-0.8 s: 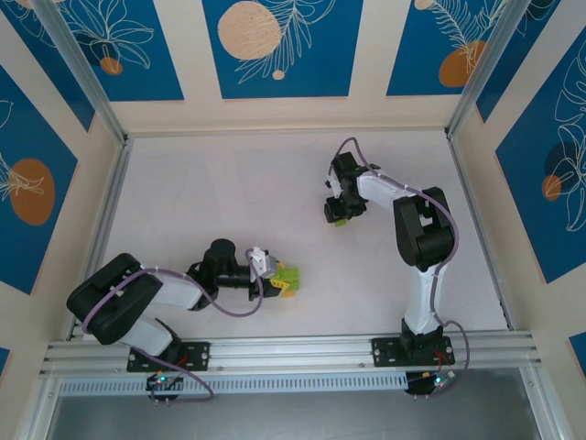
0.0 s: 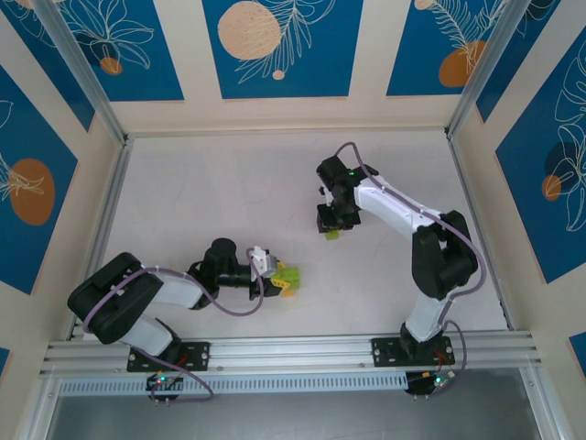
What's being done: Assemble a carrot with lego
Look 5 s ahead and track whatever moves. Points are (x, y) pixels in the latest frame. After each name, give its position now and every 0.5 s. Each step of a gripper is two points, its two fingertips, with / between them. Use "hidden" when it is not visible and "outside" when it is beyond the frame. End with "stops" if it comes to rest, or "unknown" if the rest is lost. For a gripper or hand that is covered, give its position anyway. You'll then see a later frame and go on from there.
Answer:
small green lego brick: (331, 234) (309, 255) (301, 269) (300, 271) (300, 273) (297, 274) (294, 273) (299, 271) stops
robot's left gripper: (288, 272)/(289, 282) (288, 272)/(289, 282) (288, 272)/(289, 282) (288, 272)/(289, 282) (288, 272)/(289, 282) (288, 272)/(289, 283) (288, 272)/(289, 282) (286, 262)/(290, 293) (283, 265)/(287, 297) (282, 269)/(285, 300) (287, 264)/(289, 282)
robot's right gripper: (326, 230)/(336, 228) (300, 253)/(311, 252) (295, 263)/(306, 263) (294, 265)/(305, 265) (294, 266)/(305, 266) (294, 267)/(304, 267) (288, 266)/(319, 260) (295, 251)/(328, 247) (313, 284)/(344, 276) (291, 299)/(322, 288) (333, 273)/(364, 268)

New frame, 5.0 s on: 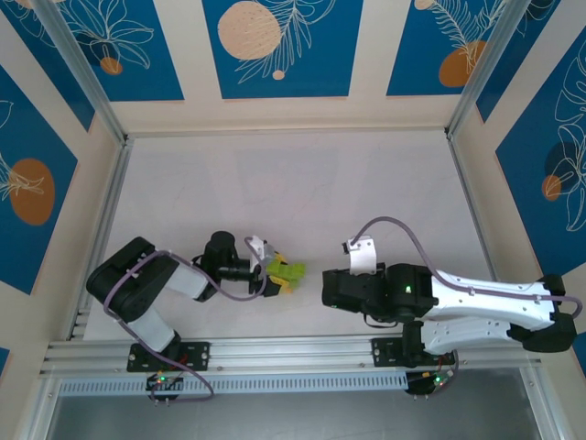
small green lego brick: (299, 269) (299, 265) (305, 258) (308, 233) (307, 230) (300, 230) (293, 229) (287, 230) stops
green and orange lego assembly: (286, 277) (287, 276) (292, 271) (295, 250) (294, 248) (292, 249) (290, 249) stops
robot's left gripper: (287, 264)/(289, 282) (290, 267)/(290, 277) (294, 262)/(294, 270) (297, 241)/(298, 246) (296, 240)/(298, 243) (294, 236)/(297, 238) (292, 229)/(296, 234) (262, 225)/(276, 227) (229, 209)/(253, 212) (178, 217)/(210, 216) (172, 211)/(203, 211)
robot's right gripper: (332, 273)/(363, 268) (343, 274)/(372, 269) (338, 275)/(365, 271) (339, 277)/(366, 272) (341, 276)/(368, 273) (340, 277)/(367, 273) (341, 277)/(367, 274) (350, 274)/(375, 271) (347, 272)/(374, 267) (365, 230)/(392, 232) (372, 221)/(399, 222)

